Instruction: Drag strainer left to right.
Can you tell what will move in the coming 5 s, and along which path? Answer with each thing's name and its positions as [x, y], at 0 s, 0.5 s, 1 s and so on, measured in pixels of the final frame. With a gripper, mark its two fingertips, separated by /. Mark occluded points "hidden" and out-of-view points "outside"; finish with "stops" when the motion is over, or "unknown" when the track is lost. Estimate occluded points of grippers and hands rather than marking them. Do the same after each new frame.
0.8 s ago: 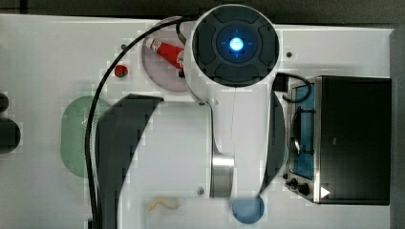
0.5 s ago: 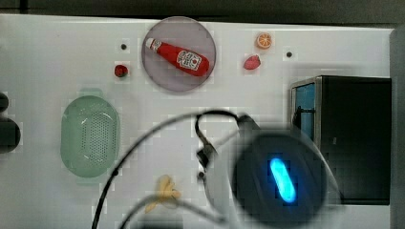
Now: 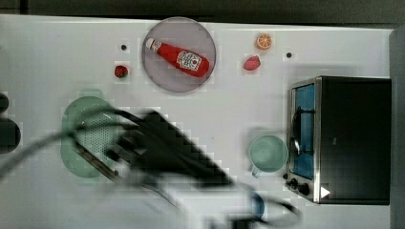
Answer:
green oval strainer: [90, 136] [90, 136] [90, 136] [90, 136] [94, 136] [99, 134] [113, 140] [140, 141] [170, 139] [197, 137] [215, 138]
gripper: [190, 182]/[146, 141] [93, 154]/[66, 127] [62, 169]/[49, 138] [81, 151]/[80, 124] [115, 149]/[116, 124] [117, 146]/[118, 120] [134, 158]/[136, 132] [158, 149]/[160, 123] [188, 148]/[189, 123] [216, 144]/[218, 119] [235, 148]/[236, 123]

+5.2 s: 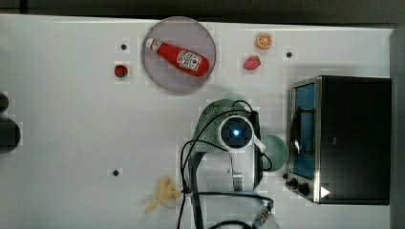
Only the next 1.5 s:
gripper: [235, 150]/[234, 125] [225, 144]/[217, 116] [218, 149]/[204, 114] [223, 180]/[199, 143]

